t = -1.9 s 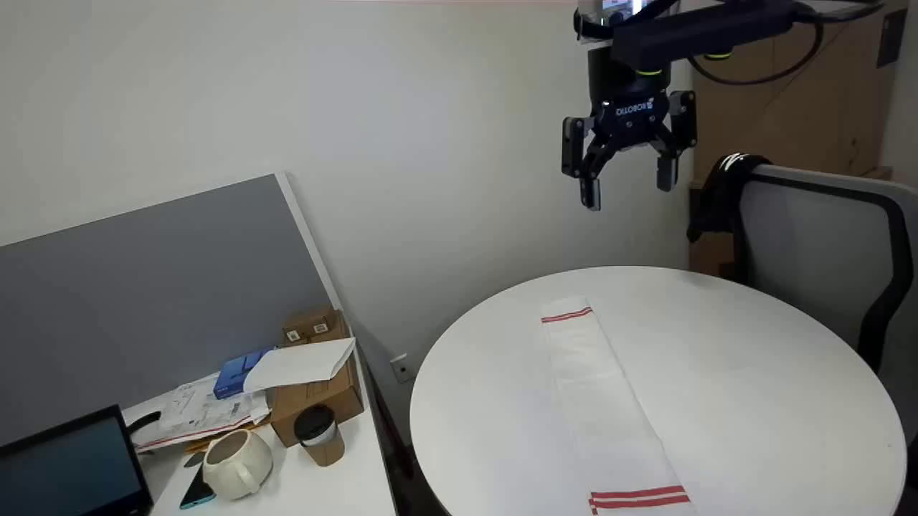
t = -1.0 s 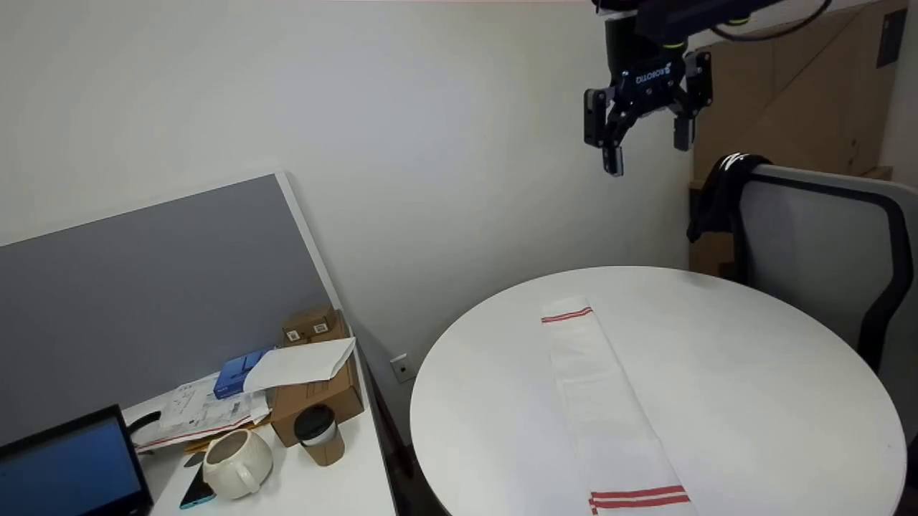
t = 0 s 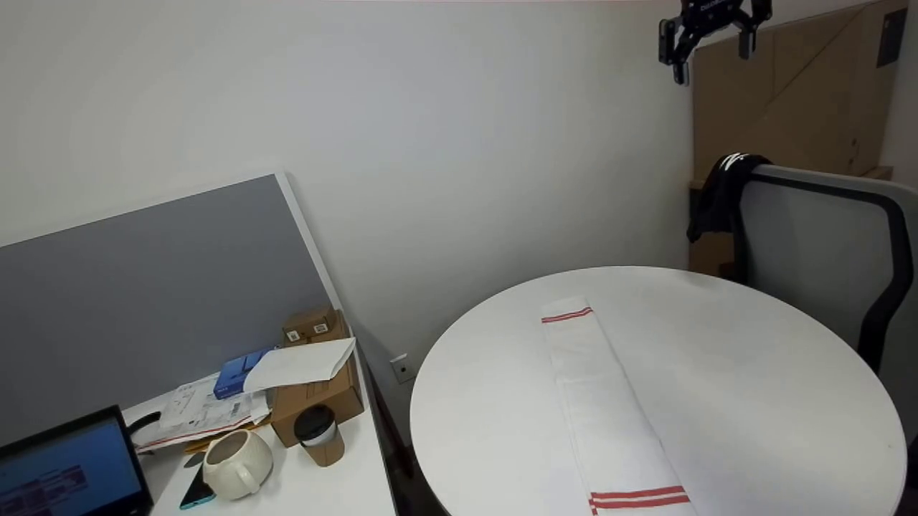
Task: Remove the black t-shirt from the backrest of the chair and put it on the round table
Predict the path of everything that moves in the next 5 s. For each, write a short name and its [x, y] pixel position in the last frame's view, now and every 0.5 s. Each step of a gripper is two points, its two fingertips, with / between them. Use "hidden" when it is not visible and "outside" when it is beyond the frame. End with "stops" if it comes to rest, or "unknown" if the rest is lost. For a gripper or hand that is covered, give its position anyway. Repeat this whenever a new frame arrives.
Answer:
black t-shirt: [724, 201] [724, 201] [724, 201] [724, 201] [724, 201] [724, 201] [724, 201] [724, 201] [727, 198] [743, 169] [759, 109]
gripper: [744, 58]/[687, 85] [763, 84]/[712, 111] [795, 107]/[748, 135] [794, 123]/[750, 149] [794, 137]/[750, 159] [782, 147]/[739, 167] [767, 158]/[742, 170] [758, 161]/[752, 164] [756, 153]/[751, 155] [749, 107]/[744, 109] outside/[746, 2]

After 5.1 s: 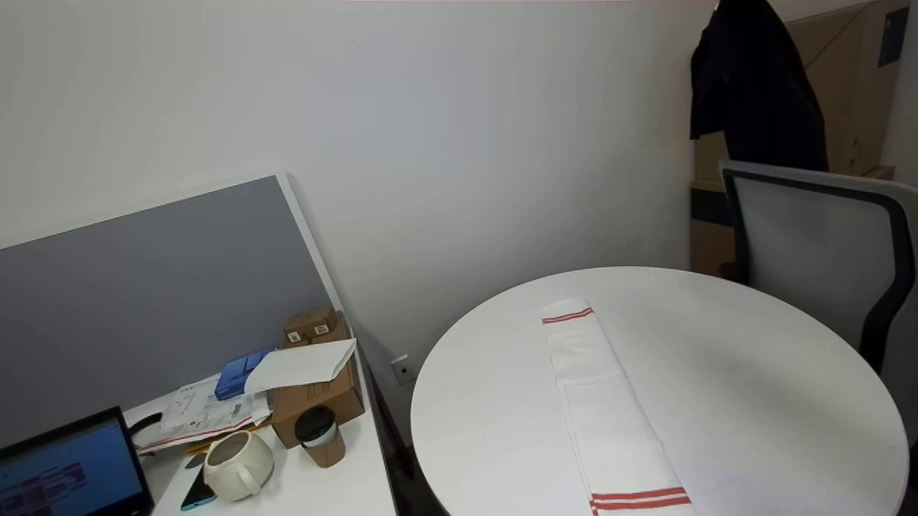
black t-shirt: [762, 100] [750, 77] [728, 72] [700, 84] [660, 138] [679, 167] [665, 210] [679, 255] [710, 288] [733, 303] [743, 323]
gripper: outside outside outside outside outside [659, 23]/[655, 25] [654, 80]/[650, 82] [671, 135]/[667, 136] [709, 179]/[705, 180] [738, 209]/[734, 210] [753, 250]/[749, 251]

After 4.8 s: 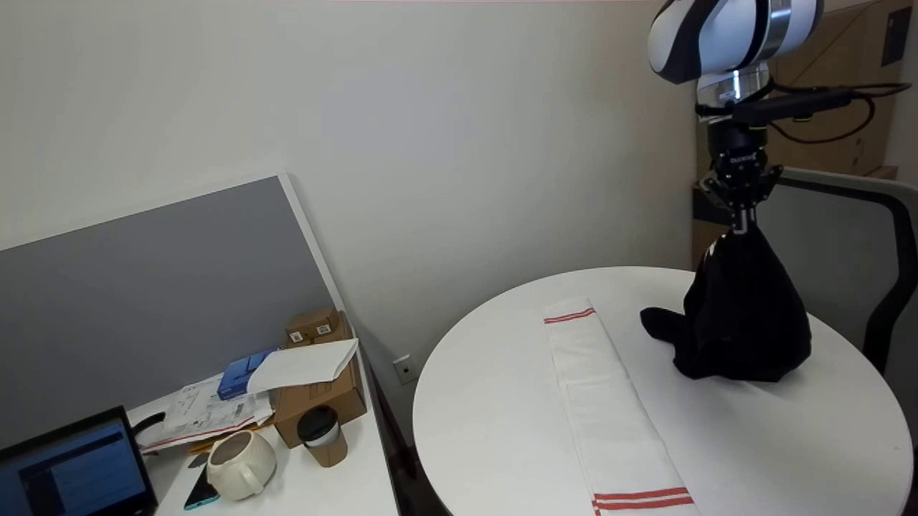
black t-shirt: [740, 315] [747, 334] [736, 338] [723, 342] [714, 344] stops
gripper: [746, 233]/[742, 234] [756, 264]/[752, 265] [721, 274]/[718, 276] [698, 281]/[695, 283] [691, 280]/[688, 281] [692, 279]/[681, 286] [692, 253]/[661, 270] [685, 219]/[646, 234] [670, 205]/[628, 220] [645, 226]/[602, 244] unknown

